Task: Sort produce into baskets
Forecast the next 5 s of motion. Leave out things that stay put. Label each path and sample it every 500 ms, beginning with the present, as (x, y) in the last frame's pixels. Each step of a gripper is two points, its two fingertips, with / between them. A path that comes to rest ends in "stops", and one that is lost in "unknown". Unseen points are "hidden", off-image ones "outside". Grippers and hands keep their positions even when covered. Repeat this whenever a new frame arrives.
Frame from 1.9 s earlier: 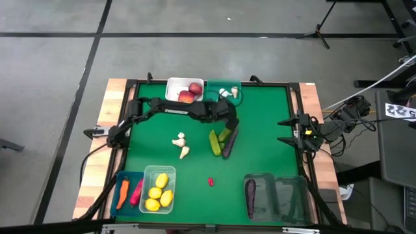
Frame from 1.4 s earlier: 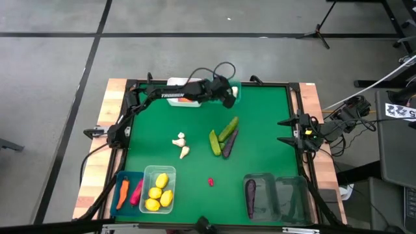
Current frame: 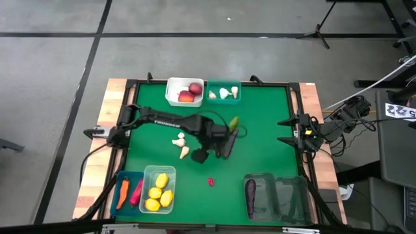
light green cucumber: hidden (214, 143) (214, 143) (215, 141) (233, 130) (250, 119) (253, 122) (254, 123) (254, 123) (254, 125) (260, 131)
robot's left gripper: (215, 143)/(209, 154) (220, 145)/(211, 154) (217, 144)/(209, 152) (215, 141)/(211, 147) (230, 128)/(228, 136) (256, 116)/(255, 125) (259, 119)/(258, 128) (260, 120)/(259, 130) (260, 120)/(259, 130) (259, 121)/(258, 131) (239, 118)/(239, 131)
robot's right gripper: (278, 139)/(278, 125) (277, 138)/(278, 125) (277, 138)/(278, 125) (277, 136)/(278, 123) (276, 134)/(278, 121) (268, 134)/(272, 116) (264, 136)/(269, 116) (252, 132)/(256, 112) (253, 128)/(255, 117) (253, 127)/(254, 119) (254, 123)/(256, 115)

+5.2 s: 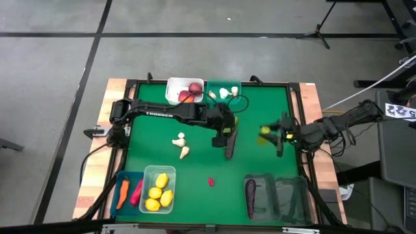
light green cucumber: (263, 135) (282, 175) (292, 199) (289, 201) (285, 203) stops
dark green cucumber: (228, 129) (228, 129) (228, 129) (228, 129) (228, 129) (226, 130) (228, 130) (239, 129) (250, 130) (253, 131) (228, 116)
robot's left gripper: (231, 120)/(231, 133) (230, 122)/(232, 134) (231, 121)/(233, 134) (231, 121)/(232, 133) (228, 115)/(233, 126) (226, 123)/(231, 133) (227, 125)/(229, 131) (233, 118)/(236, 124) (248, 126)/(250, 134) (256, 131)/(257, 140) (232, 108)/(232, 119)
robot's right gripper: (259, 132)/(260, 126) (279, 175)/(279, 171) (283, 198)/(284, 193) (286, 201)/(289, 193) (286, 202)/(290, 193) (285, 201)/(289, 193) (281, 200)/(284, 191) (271, 169)/(273, 155) (264, 150)/(271, 137) (264, 147)/(272, 134) (270, 131)/(278, 115)

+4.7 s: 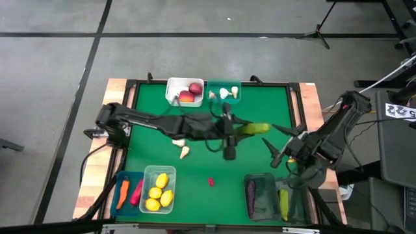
dark green cucumber: (253, 129) (212, 107) (193, 108) (191, 118) (202, 129) (205, 132) (205, 132) (207, 132) (212, 133) (213, 133) (255, 148)
robot's left gripper: (254, 125)/(255, 135) (214, 100)/(215, 112) (193, 101)/(193, 112) (192, 113)/(193, 122) (205, 124)/(204, 133) (208, 127)/(207, 136) (208, 128)/(207, 137) (208, 127)/(208, 137) (214, 130)/(214, 139) (215, 129)/(215, 141) (212, 135)/(211, 149)
robot's right gripper: (263, 138)/(272, 125) (283, 138)/(283, 117) (264, 138)/(265, 119) (235, 138)/(235, 120) (220, 139)/(218, 121) (215, 139)/(213, 121) (214, 135)/(212, 119) (214, 136)/(212, 119) (207, 136)/(205, 122) (207, 134)/(206, 126) (243, 148)/(242, 141)

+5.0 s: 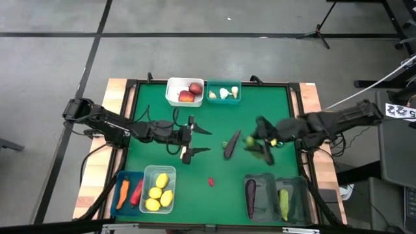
dark green cucumber: (255, 148) (286, 188) (293, 202) (294, 204) (295, 203) stops
purple eggplant: (231, 145) (231, 145) (231, 145) (231, 145) (231, 145) (231, 144) (232, 141) (235, 143) (249, 146) (253, 150) (229, 134)
robot's left gripper: (212, 135)/(211, 149) (212, 135)/(211, 149) (212, 131)/(212, 144) (217, 126)/(219, 138) (231, 128)/(236, 138) (235, 135)/(241, 145) (233, 137)/(238, 144) (235, 140)/(237, 144) (251, 150)/(251, 157) (253, 148)/(252, 156) (235, 133)/(233, 140)
robot's right gripper: (243, 148)/(242, 141) (275, 187)/(276, 181) (281, 196)/(285, 192) (284, 197)/(292, 192) (284, 196)/(291, 190) (283, 194)/(290, 188) (282, 193)/(289, 187) (282, 193)/(289, 187) (270, 183)/(274, 174) (257, 152)/(264, 142) (260, 146)/(268, 135)

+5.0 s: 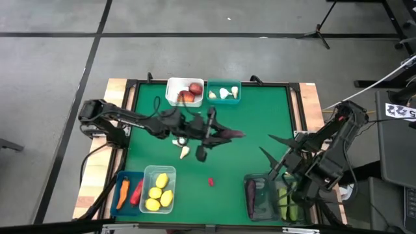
purple eggplant: (229, 134) (218, 124) (216, 124) (217, 128) (218, 130) (220, 133) (223, 135) (226, 137) (247, 164) (262, 189) (263, 194)
robot's left gripper: (235, 133)/(233, 140) (221, 123)/(220, 131) (218, 121)/(217, 129) (221, 127)/(220, 135) (223, 129)/(221, 137) (225, 131)/(223, 139) (225, 130)/(223, 138) (225, 134)/(223, 145) (217, 137)/(214, 150) (219, 141)/(217, 154) (220, 137)/(219, 149)
robot's right gripper: (260, 146)/(268, 135) (291, 135)/(298, 120) (290, 187)/(286, 175) (241, 140)/(240, 129) (226, 136)/(228, 119) (223, 141)/(224, 122) (223, 133)/(223, 129) (222, 133)/(222, 129) (247, 162)/(246, 158) (257, 188)/(257, 185) (260, 188)/(262, 179)

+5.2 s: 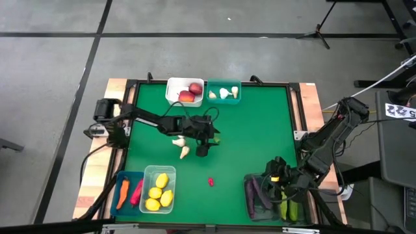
small green pepper: (216, 140) (216, 140) (217, 141) (217, 141) (192, 155) hidden hidden hidden hidden (130, 193) (130, 193)
robot's left gripper: (220, 134)/(219, 145) (220, 135)/(219, 145) (219, 139)/(217, 146) (218, 141)/(218, 143) (198, 152)/(198, 155) (152, 173)/(152, 176) (135, 178)/(136, 180) (126, 179)/(128, 185) (166, 162)/(167, 172) (207, 167)/(203, 176) (214, 176)/(207, 184)

